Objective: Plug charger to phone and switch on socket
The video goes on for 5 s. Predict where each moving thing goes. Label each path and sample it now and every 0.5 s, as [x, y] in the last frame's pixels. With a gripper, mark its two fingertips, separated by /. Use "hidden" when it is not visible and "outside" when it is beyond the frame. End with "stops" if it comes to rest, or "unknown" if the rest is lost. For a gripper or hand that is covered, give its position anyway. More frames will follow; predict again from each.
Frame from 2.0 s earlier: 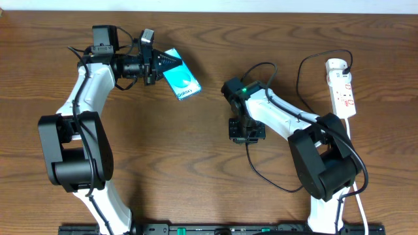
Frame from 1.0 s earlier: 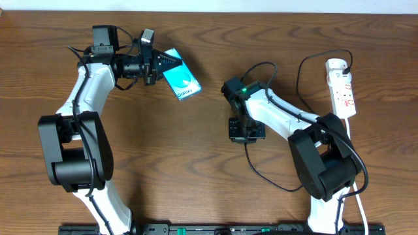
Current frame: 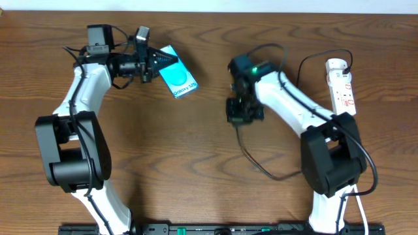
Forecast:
blue Galaxy phone: [176, 72] [160, 67] [154, 62] [156, 58] [159, 55] [161, 52] stops
black charger cable: [294, 117] [278, 113] [270, 112] [268, 113] [268, 112] [268, 111] [268, 109] stops
robot's left gripper: [176, 60]/[176, 59] [152, 54]/[152, 54] [156, 54]/[156, 53] [154, 44]/[154, 43] [156, 43]/[156, 42] [162, 40]/[162, 39] stops
robot's right gripper: [234, 124]/[234, 124] [190, 100]/[190, 100] [179, 108]/[179, 108] [179, 107]/[179, 107] [180, 101]/[180, 101] [180, 101]/[180, 101] [180, 98]/[180, 98] [181, 91]/[181, 91] stops

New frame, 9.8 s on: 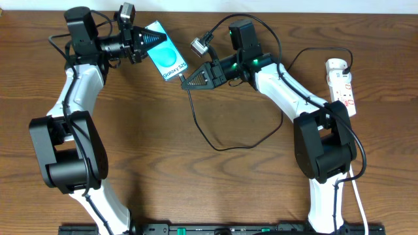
robot's left gripper: [166, 38]/[166, 38] [167, 38]/[167, 38] [167, 38]/[167, 38] [168, 38]/[168, 38] [168, 39]/[168, 38] [176, 38]/[176, 38] stops

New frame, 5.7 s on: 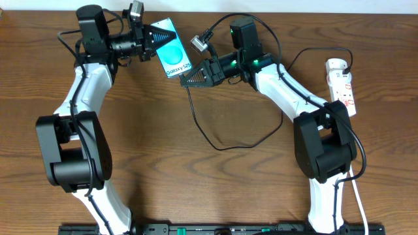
blue Galaxy phone: [171, 48] [171, 48] [172, 50] [175, 53] [170, 55] [150, 65] [147, 91] [139, 111] [135, 121] stops
black charger cable: [269, 104] [269, 104] [269, 105] [269, 107] [268, 108] [263, 110] [262, 118] [259, 125] [257, 128] stops
robot's left gripper: [176, 37]/[176, 36] [176, 37]/[176, 36] [176, 37]/[176, 36] [182, 42]/[182, 41] [175, 44]/[175, 43] [149, 53]/[149, 53] [147, 88]/[147, 87] [137, 109]/[138, 108] [132, 113]/[133, 113] [135, 110]/[135, 110] [138, 111]/[138, 111]
robot's right gripper: [183, 82]/[183, 82] [183, 82]/[183, 82] [184, 80]/[184, 81] [187, 71]/[189, 75] [190, 69]/[191, 73] [194, 67]/[195, 71] [197, 65]/[198, 69] stops

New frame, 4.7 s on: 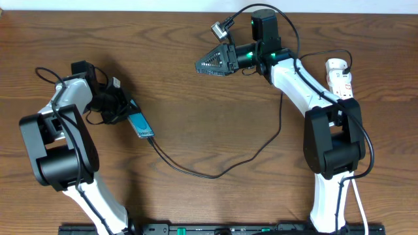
blue Galaxy phone: [138, 119] [138, 118] [138, 119] [137, 121] [140, 121] [146, 119] [150, 117] stops
robot's left gripper: [137, 112]/[138, 112] [138, 111]/[138, 111] [137, 112]/[139, 111] [136, 114]/[141, 110] [136, 118]/[142, 113] [136, 120]/[143, 114] [136, 120]/[143, 114] [123, 102]/[138, 90] [102, 83]/[128, 72] stops
robot's right gripper: [197, 65]/[198, 69] [197, 65]/[198, 69] [197, 65]/[198, 69] [197, 65]/[198, 69] [197, 65]/[198, 69] [197, 65]/[198, 69] [197, 65]/[198, 69] [198, 65]/[199, 69] [227, 76]/[243, 91] [322, 51]/[350, 68] [364, 51]/[387, 68]

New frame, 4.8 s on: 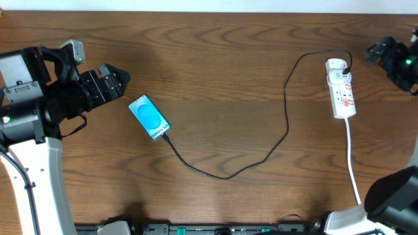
robot's right gripper: [367, 49]/[390, 68] [352, 61]/[374, 75] [335, 73]/[358, 83] [329, 75]/[353, 83] [327, 79]/[352, 87] [327, 78]/[351, 86] [325, 72]/[348, 82] [326, 73]/[349, 84] stops

